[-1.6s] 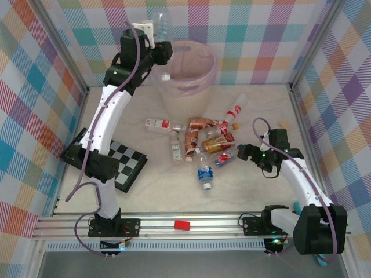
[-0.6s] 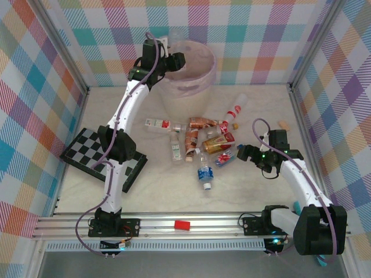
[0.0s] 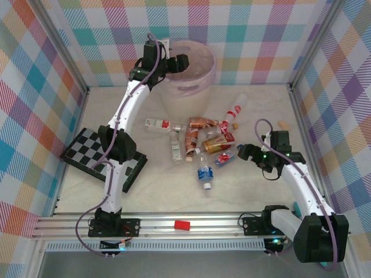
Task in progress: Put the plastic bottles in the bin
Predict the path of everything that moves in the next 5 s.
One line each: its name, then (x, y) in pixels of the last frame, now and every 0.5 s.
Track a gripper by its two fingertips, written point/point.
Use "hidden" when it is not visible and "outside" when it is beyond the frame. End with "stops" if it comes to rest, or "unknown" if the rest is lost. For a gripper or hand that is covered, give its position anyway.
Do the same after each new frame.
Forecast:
small bottle with blue cap: (227, 156) (227, 156) (227, 156) (228, 155) (232, 149) (240, 125) (236, 88) (222, 60) (208, 45) (195, 53) hidden
robot's left gripper: (173, 62)/(186, 60) (168, 53)/(184, 51) (142, 59)/(163, 61) (139, 137)/(157, 136) (141, 162)/(158, 159) (147, 160)/(163, 157) (152, 165)/(169, 164) (150, 165)/(168, 164) (151, 164)/(169, 164) (153, 164)/(171, 164) (154, 165)/(173, 165)
robot's right gripper: (241, 154)/(257, 162) (233, 157)/(248, 167) (222, 156)/(238, 166) (221, 152)/(233, 160) (224, 151)/(234, 157) (235, 128)/(246, 132) (230, 93)/(243, 94) (215, 70)/(226, 72) (200, 53)/(210, 56) (187, 62)/(198, 63) (184, 62)/(199, 62)

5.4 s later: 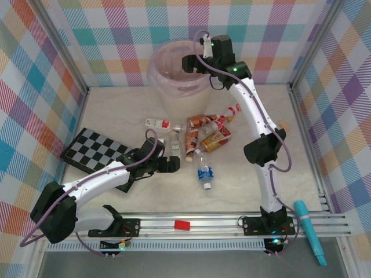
clear bottle with white label: (176, 148) (176, 148) (176, 148) (173, 145) (167, 139) (161, 133) (162, 106) (164, 76) (172, 53) (178, 55) (183, 56)
robot's left gripper: (159, 163)/(177, 163) (162, 162)/(180, 160) (166, 157)/(185, 153) (167, 159)/(183, 156) (169, 157)/(181, 155) (157, 148)/(169, 146) (147, 125)/(160, 124) (152, 96)/(165, 96) (164, 64)/(176, 63) (171, 70)/(182, 69) (170, 67)/(186, 66)
robot's right gripper: (185, 62)/(203, 61) (201, 77)/(222, 74) (221, 112)/(242, 112) (224, 144)/(242, 146) (222, 154)/(238, 157) (220, 153)/(236, 155) (220, 153)/(237, 156) (221, 156)/(237, 158) (221, 158)/(236, 161) (213, 167)/(228, 169) (206, 173)/(221, 173)

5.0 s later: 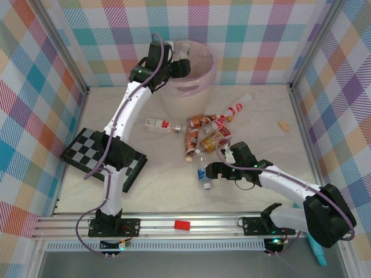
water bottle with blue label: (205, 170) (205, 170) (205, 170) (205, 170) (208, 167) (211, 163) (214, 136) (209, 87) (204, 64) (201, 53) (197, 59)
robot's left gripper: (170, 67)/(185, 66) (170, 66)/(187, 65) (168, 63)/(186, 62) (145, 75)/(165, 76) (141, 135)/(158, 132) (153, 146)/(170, 143) (159, 150)/(176, 148) (162, 152)/(180, 151) (162, 150)/(180, 150) stops
robot's right gripper: (206, 173)/(221, 173) (201, 173)/(216, 172) (197, 175)/(213, 173) (198, 173)/(210, 172) (201, 174)/(212, 173) (204, 166)/(215, 165) (207, 140)/(219, 137) (202, 91)/(214, 87) (198, 66)/(209, 63) (193, 55)/(204, 54) (188, 55)/(198, 55)

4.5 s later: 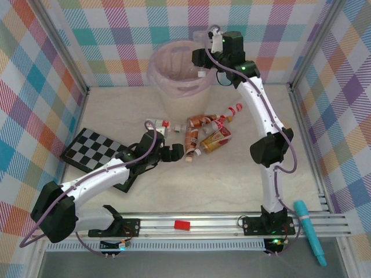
water bottle with blue label: (201, 53) (197, 60) (193, 67) stops
bottle with gold and red label: (214, 141) (214, 141) (214, 141) (214, 141) (214, 141) (214, 141) (214, 141) (215, 140) (218, 139) (220, 138) (218, 120)
robot's right gripper: (193, 55)/(203, 54) (188, 55)/(198, 55) (185, 55)/(199, 55) (186, 56)/(201, 55) (209, 54)/(227, 57) (224, 89)/(241, 98) (225, 119)/(241, 131) (214, 132)/(229, 144) (214, 134)/(226, 144) (218, 133)/(227, 141) (224, 121)/(233, 127)

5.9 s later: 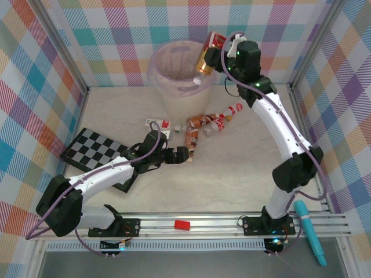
bottle with gold and red label: (209, 56) (199, 56) (191, 60) (187, 67) (185, 69) stops
brown coffee bottle: (191, 143) (191, 143) (191, 143) (191, 143) (191, 143) (191, 143) (190, 142) (189, 141) (187, 139) (179, 125) (177, 94)
robot's left gripper: (170, 153)/(186, 153) (170, 153)/(187, 152) (169, 154)/(186, 153) (169, 154)/(186, 153) (171, 151)/(189, 150) (177, 144)/(195, 144) (182, 145)/(198, 146) (184, 149)/(193, 149) (184, 144)/(192, 144) (170, 136)/(178, 137) (156, 99)/(165, 100)
robot's right gripper: (208, 51)/(219, 54) (195, 39)/(205, 41) (188, 54)/(200, 53) (185, 56)/(202, 54) (201, 58)/(222, 53) (231, 104)/(251, 106) (236, 135)/(254, 141) (234, 142)/(250, 150) (233, 143)/(248, 151) (230, 143)/(245, 151) (219, 147)/(233, 153)

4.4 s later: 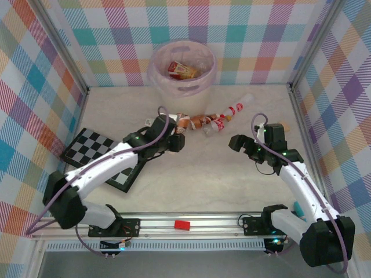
brown coffee bottle: (179, 131) (177, 100) (175, 69) (174, 53) (174, 60) (175, 68) (176, 71) stops
robot's left gripper: (173, 139)/(181, 140) (157, 106)/(166, 107) (165, 78)/(173, 79) (167, 58)/(175, 58) (171, 65)/(181, 64) (170, 65)/(183, 64) (167, 55)/(181, 55) (145, 62)/(162, 62) (140, 114)/(156, 113) (149, 148)/(164, 147) (149, 154)/(164, 152)
robot's right gripper: (231, 143)/(246, 151) (221, 146)/(235, 152) (216, 152)/(230, 157) (216, 155)/(231, 161) (217, 156)/(233, 162) (217, 157)/(233, 162) (219, 155)/(234, 160) (224, 144)/(241, 149) (229, 116)/(246, 124) (227, 101)/(243, 111) (227, 105)/(241, 116)

